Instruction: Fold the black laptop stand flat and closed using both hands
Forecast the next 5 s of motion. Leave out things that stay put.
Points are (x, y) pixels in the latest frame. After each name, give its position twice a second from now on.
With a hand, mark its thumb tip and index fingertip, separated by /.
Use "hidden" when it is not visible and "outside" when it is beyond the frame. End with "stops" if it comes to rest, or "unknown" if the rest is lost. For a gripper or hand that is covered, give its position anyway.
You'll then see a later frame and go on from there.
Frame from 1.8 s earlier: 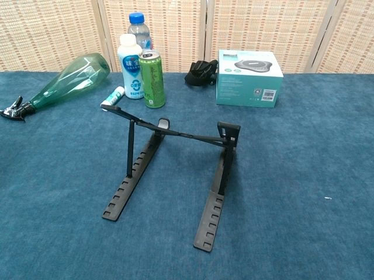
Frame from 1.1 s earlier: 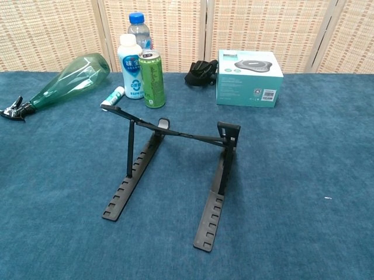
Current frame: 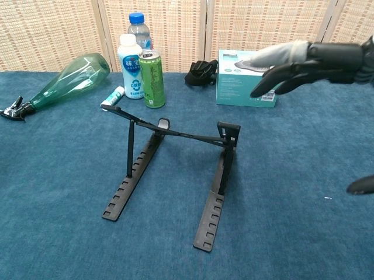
black folding laptop stand: (178, 169) (178, 169) (178, 169) (179, 163) (185, 139) stops
right robot hand: (348, 190)/(244, 62) (323, 247)/(197, 118) (283, 245)/(179, 142) (248, 226)/(169, 146) (239, 148)/(190, 77) (250, 149)/(199, 78) (258, 176)/(202, 109) (254, 183)/(204, 123) (249, 179)/(198, 117) (210, 160)/(153, 93) (154, 149)/(101, 85)

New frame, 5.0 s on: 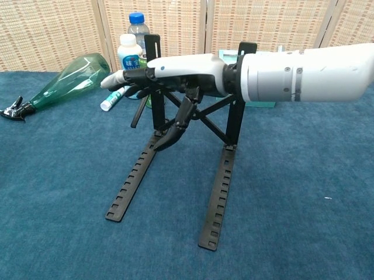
black folding laptop stand: (186, 136) (186, 136) (186, 136) (186, 136) (186, 136) (186, 136) (186, 136) (182, 156) (176, 180) stops
left robot hand: outside outside outside outside outside outside outside outside (0, 96)/(9, 32) (58, 122)/(91, 63) (92, 150)/(127, 96)
right robot hand: (154, 149)/(101, 85) (141, 157)/(100, 106) (146, 150)/(117, 103) (140, 146)/(105, 94) (202, 73)/(167, 0) (237, 68)/(205, 6) (262, 69)/(230, 19) (299, 108)/(217, 41) (332, 106)/(246, 21) (323, 123)/(256, 46) (291, 147)/(233, 85)

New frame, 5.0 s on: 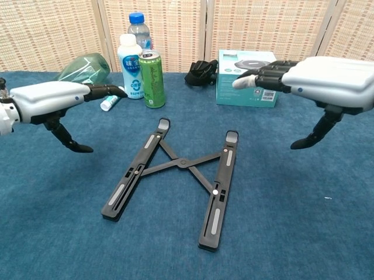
black folding laptop stand: (176, 181) (176, 181) (176, 181) (176, 181) (172, 180) (165, 181) (165, 186) (161, 191) (157, 194) stops
left robot hand: (92, 150)/(127, 96) (98, 162)/(129, 108) (100, 168)/(130, 114) (104, 174)/(131, 121) (108, 180)/(133, 126) (110, 184)/(135, 130) (114, 186)/(140, 131) (119, 185)/(144, 130) (125, 184)/(150, 129) (108, 172)/(133, 117) (70, 150)/(90, 94)
right robot hand: (291, 147)/(233, 85) (266, 161)/(213, 106) (251, 169)/(198, 117) (238, 172)/(186, 123) (230, 169)/(178, 120) (221, 167)/(172, 118) (216, 165)/(167, 116) (204, 164)/(154, 114) (194, 165)/(143, 113) (196, 162)/(143, 108) (204, 185)/(128, 141)

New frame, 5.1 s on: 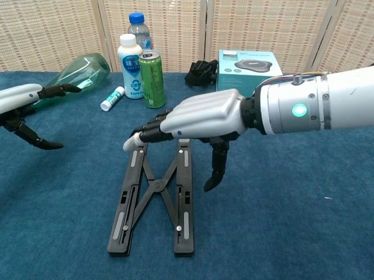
black folding laptop stand: (156, 195) (156, 195) (156, 195) (156, 195) (155, 195) (154, 195) (152, 195) (152, 194) (162, 190) stops
left robot hand: (63, 146)/(81, 90) (53, 138)/(68, 82) (49, 135)/(62, 79) (46, 134)/(59, 79) (46, 135)/(59, 80) (47, 135)/(58, 79) (47, 135)/(58, 79) (47, 135)/(58, 79) (50, 135)/(61, 78) (50, 129)/(61, 72) (22, 117)/(32, 56)
right robot hand: (205, 190)/(124, 148) (207, 205)/(121, 187) (196, 207)/(112, 198) (195, 209)/(111, 205) (195, 211)/(110, 208) (193, 212)/(108, 210) (188, 213)/(103, 209) (183, 212)/(107, 209) (179, 208)/(140, 204) (187, 187)/(106, 167) (275, 132)/(217, 82)

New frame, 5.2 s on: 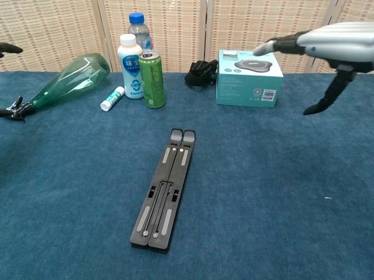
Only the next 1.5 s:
right robot hand: (304, 113)/(254, 53) (373, 105)/(347, 39) outside outside

